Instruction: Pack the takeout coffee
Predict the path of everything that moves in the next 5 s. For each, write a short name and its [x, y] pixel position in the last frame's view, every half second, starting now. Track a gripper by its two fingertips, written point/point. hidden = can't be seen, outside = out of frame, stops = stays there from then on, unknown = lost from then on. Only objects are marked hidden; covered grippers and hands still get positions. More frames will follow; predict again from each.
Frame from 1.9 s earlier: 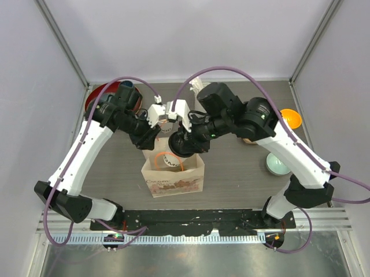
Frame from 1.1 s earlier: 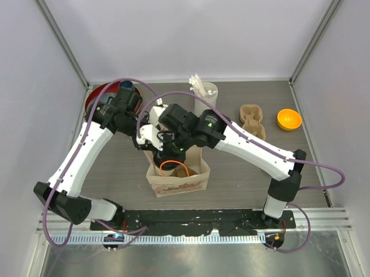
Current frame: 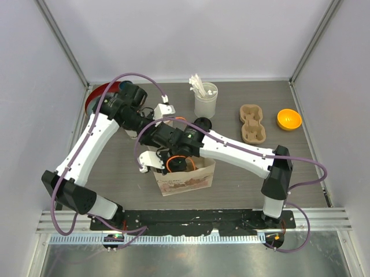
white coffee cup with black lid: [176, 165] [170, 170] stops
robot's left gripper: [161, 146]/[161, 146] [163, 145]/[163, 145] [162, 145]/[163, 145] [164, 147]/[164, 147] [164, 147]/[164, 147] [164, 147]/[164, 147] [164, 147]/[164, 147] [163, 146]/[163, 147] [163, 145]/[164, 148] [158, 136]/[163, 150] [148, 118]/[159, 136]
robot's right gripper: [172, 173]/[172, 172] [170, 177]/[169, 176] [171, 178]/[169, 171] [167, 170]/[165, 154] [166, 165]/[166, 144] [171, 155]/[175, 131] [192, 116]/[208, 100] [228, 97]/[248, 94] [225, 100]/[244, 97] [223, 102]/[241, 98] [222, 106]/[240, 101]

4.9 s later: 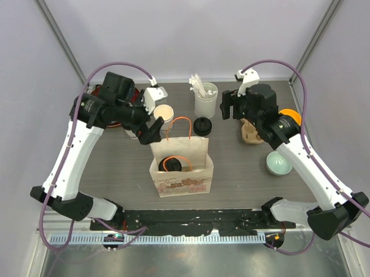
white coffee cup with black lid: [132, 126] [132, 126] [132, 126] [132, 126] [133, 126] [134, 126] [135, 129] [135, 128] [128, 128] [123, 137] hidden
robot's left gripper: [151, 120]/[161, 139] [111, 109]/[129, 118] [107, 120]/[122, 117] [114, 121]/[127, 115] [119, 123]/[130, 118] [125, 122]/[131, 119] [127, 124]/[132, 122] [126, 124]/[132, 122] [120, 121]/[126, 120] [114, 134]/[121, 134] [114, 140]/[121, 140]
robot's right gripper: [222, 106]/[240, 101] [221, 109]/[238, 103] [220, 110]/[238, 104] [220, 111]/[237, 105] [220, 111]/[237, 105] [220, 112]/[237, 106] [220, 112]/[237, 106] [218, 114]/[234, 108] [210, 111]/[224, 100] [143, 156]/[140, 138] [129, 164]/[125, 152]

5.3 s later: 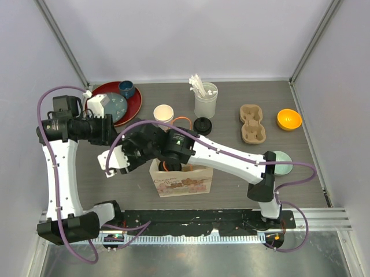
white coffee cup with black lid: hidden hidden hidden hidden hidden hidden hidden hidden [205, 109] [194, 143] [191, 155]
robot's left gripper: [115, 139]/[122, 140] [115, 138]/[122, 139] [115, 138]/[122, 139] [115, 138]/[122, 139] [109, 135]/[125, 138] [104, 113]/[124, 117] [107, 108]/[126, 113] [137, 119]/[150, 128] [154, 130]/[163, 139] [161, 142]/[164, 145] [163, 145]/[163, 145]
robot's right gripper: [126, 159]/[122, 148] [126, 155]/[124, 148] [126, 153]/[125, 149] [126, 151]/[126, 150] [129, 146]/[129, 145] [128, 133]/[128, 132] [142, 107]/[143, 106] [186, 87]/[186, 86] [216, 117]/[217, 115] [190, 148]/[190, 147] [190, 159]/[191, 158]

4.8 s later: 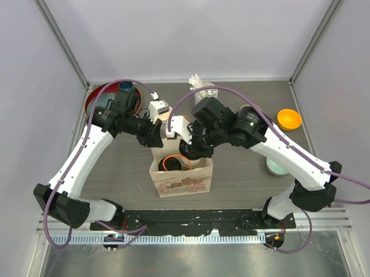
white coffee cup with black lid: [191, 152] [190, 159] [190, 153] [190, 155] [190, 160] [192, 163] [195, 165] stops
robot's right gripper: [190, 155]/[190, 154] [188, 162]/[188, 161] [182, 154]/[182, 153] [182, 157]/[182, 156] [189, 163]/[189, 162] [188, 163]/[189, 162] [190, 169]/[191, 169] [190, 169]/[190, 168] [191, 172]/[193, 165] [185, 164]/[189, 150] [183, 160]/[186, 144]

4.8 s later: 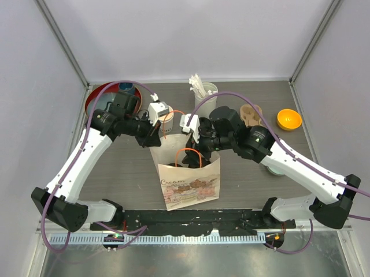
paper bag with orange handles: [186, 171] [185, 166] [183, 165] [183, 165] [182, 164] [181, 163] stops
white coffee cup with black lid: [174, 173] [170, 168] [170, 166] [170, 166] [169, 166] [168, 165] stops
robot's right gripper: [183, 161]/[186, 146] [184, 165]/[187, 150] [179, 159]/[184, 145] [178, 152]/[185, 139] [177, 148]/[184, 134] [211, 95]/[222, 89] [220, 95]/[227, 93] [212, 96]/[218, 95] [211, 95]/[217, 93] [210, 90]/[216, 88] [213, 89]/[213, 89]

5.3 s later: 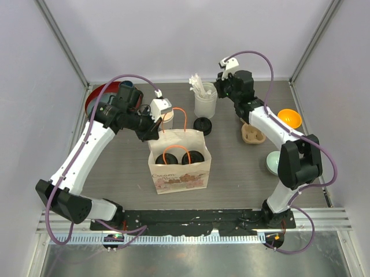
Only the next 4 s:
white wrapped straw: [209, 99] [218, 94] [230, 88] [224, 100] [198, 127] [188, 137] [185, 143] [187, 146] [187, 146]
robot's right gripper: [215, 84]/[215, 84] [221, 79]/[221, 79] [238, 61]/[238, 61] [242, 69]/[242, 69] [205, 101]/[205, 101] [175, 120]/[175, 120] [174, 117]/[183, 105] [225, 78]/[230, 77] [212, 99]/[215, 97]

